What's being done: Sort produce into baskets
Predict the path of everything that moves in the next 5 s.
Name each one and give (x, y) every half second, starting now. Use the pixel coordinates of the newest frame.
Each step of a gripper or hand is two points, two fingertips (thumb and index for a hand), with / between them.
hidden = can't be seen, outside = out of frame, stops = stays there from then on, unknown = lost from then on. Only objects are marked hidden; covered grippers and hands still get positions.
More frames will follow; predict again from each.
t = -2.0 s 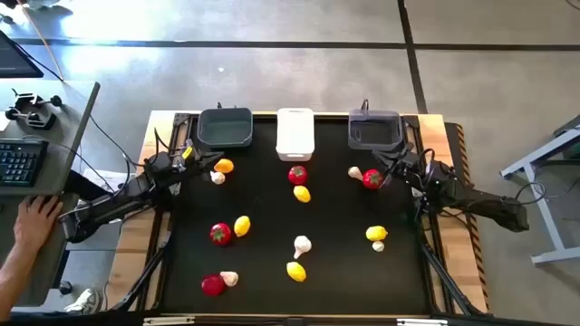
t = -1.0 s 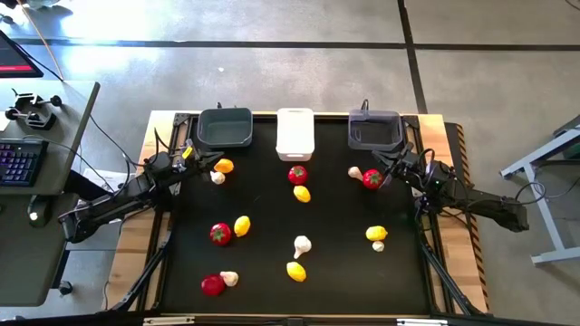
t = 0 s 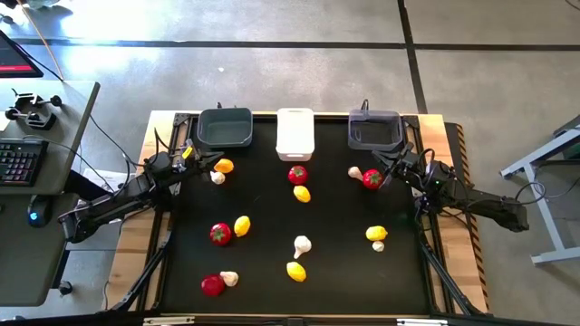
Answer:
orange-yellow lemon: (224, 166) (224, 166) (224, 166) (224, 166) hidden (224, 166) (224, 166) (223, 166) (221, 165) (220, 164) (240, 146)
robot's left gripper: (223, 153)/(223, 153) (223, 153)/(223, 153) (222, 166)/(222, 166) (234, 167)/(234, 167) (249, 171)/(249, 171) (237, 170)/(237, 170) (228, 165)/(227, 172) (229, 158)/(228, 170) (227, 157)/(225, 170) (228, 159)/(228, 167) (246, 138)/(249, 146)

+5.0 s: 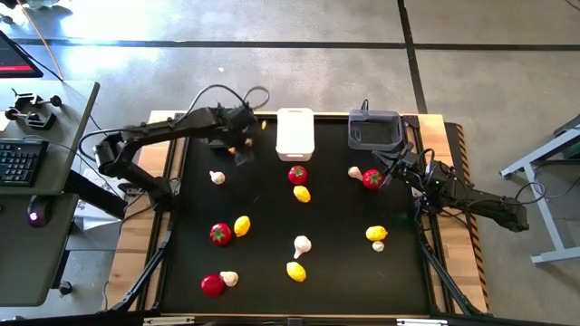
orange-yellow lemon: (240, 146) (282, 126) (285, 124) (288, 122) stops
hand on the left: outside (253, 324)/(247, 320) (255, 313)/(254, 304) (258, 302)/(260, 289) (259, 295)/(264, 279) (257, 302)/(264, 288) (253, 312)/(262, 301) outside outside outside outside
robot's left gripper: (246, 138)/(249, 146) (284, 120)/(287, 128) (295, 109)/(297, 117) (293, 117)/(294, 124) (291, 114)/(293, 127) (298, 106)/(301, 115) (292, 118)/(292, 118) (277, 137)/(277, 137) (266, 142)/(266, 142) stops
robot's right gripper: (373, 151)/(373, 151) (373, 151)/(373, 151) (373, 151)/(373, 151) (373, 151)/(373, 151) (373, 151)/(373, 151) (373, 151)/(373, 151) (373, 151)/(373, 151) (373, 151)/(373, 151) (375, 148)/(375, 148) (370, 155)/(370, 155) (352, 174)/(355, 164)

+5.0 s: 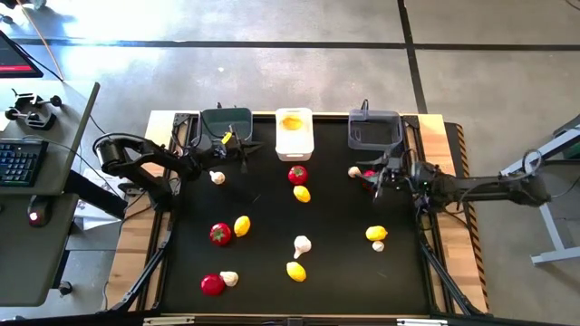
white garlic bulb: (302, 245) (302, 245) (302, 245) (302, 245) (301, 243) (297, 231) (291, 200) (289, 150) (285, 152) (283, 151) (281, 143)
robot's left gripper: (265, 143)/(265, 144) (266, 144)/(266, 145) (267, 146)/(267, 146) (267, 145)/(267, 145) (268, 145)/(268, 145) (268, 148)/(268, 148) (268, 149)/(268, 149) (269, 151)/(269, 153) (279, 155)/(280, 162) (278, 149)/(279, 154) (280, 147)/(280, 148)
robot's right gripper: (353, 173)/(356, 163) (334, 200)/(336, 188) (313, 234)/(315, 221) (306, 250)/(307, 236) (304, 245)/(307, 233) (301, 235)/(302, 227) (294, 198)/(295, 195) (293, 146)/(295, 142) (288, 149)/(289, 145) stops

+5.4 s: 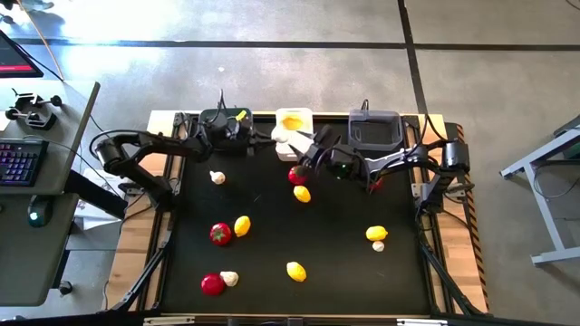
white garlic bulb: (279, 135) (266, 129) (253, 123) (242, 118) (237, 123) stops
robot's left gripper: (276, 137)/(276, 138) (249, 120)/(249, 120) (232, 124)/(232, 125) (238, 121)/(240, 123) (235, 121)/(242, 126) (244, 120)/(250, 127) (255, 126)/(258, 130) stops
robot's right gripper: (290, 142)/(297, 130) (291, 142)/(299, 131) (289, 146)/(297, 135) (289, 147)/(297, 135) (289, 151)/(297, 140) (295, 162)/(299, 155) (300, 172)/(304, 166) (298, 172)/(310, 158) (294, 175)/(305, 161) (292, 177)/(302, 163) (291, 182)/(298, 171)

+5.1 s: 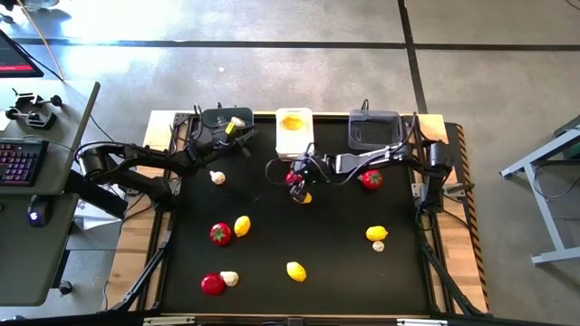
red tomato: (295, 177) (321, 153) (348, 129) (362, 116) (358, 118) (359, 123) (360, 129) hidden hidden (357, 124) (357, 124)
robot's left gripper: (256, 126)/(258, 129) (255, 121)/(258, 124) (255, 122)/(258, 125) (255, 121)/(258, 125) (255, 122)/(258, 125) (255, 123)/(258, 126) (255, 123)/(258, 127) (259, 129)/(259, 129) (268, 140)/(268, 140) (267, 148)/(267, 149) (263, 173)/(263, 173)
robot's right gripper: (291, 182)/(297, 171) (299, 155)/(303, 142) (347, 127)/(357, 119) (356, 121)/(367, 115) (354, 123)/(364, 118) (353, 124)/(367, 116) (351, 117)/(365, 107) (325, 125)/(327, 123) (308, 133)/(308, 133) (291, 139)/(291, 139) (300, 148)/(300, 148)

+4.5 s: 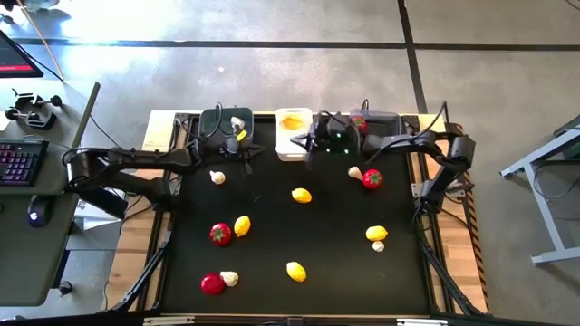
yellow lemon: (242, 225) (242, 225) (242, 225) (242, 225) (242, 225) (240, 225) (255, 187) (273, 143) (286, 126) (289, 130) (289, 131)
hand on the left: outside outside outside outside outside outside outside outside (249, 323)/(248, 312) (253, 316)/(256, 302) (253, 315)/(256, 302)
robot's left gripper: (267, 148)/(267, 149) (263, 173)/(263, 173) (250, 201)/(253, 205) (241, 217)/(251, 226) (237, 219)/(247, 229) (240, 218)/(243, 224) (250, 185)/(252, 191) (271, 138)/(273, 143) (283, 124)/(284, 129) (287, 126)/(287, 132) (286, 130)/(286, 136)
robot's right gripper: (291, 139)/(291, 139) (300, 148)/(300, 148) (299, 154)/(299, 154) (299, 157)/(299, 157) (299, 157)/(299, 157) (299, 159)/(299, 159) (300, 154)/(300, 154) (308, 136)/(308, 136) (311, 131)/(311, 131) stops

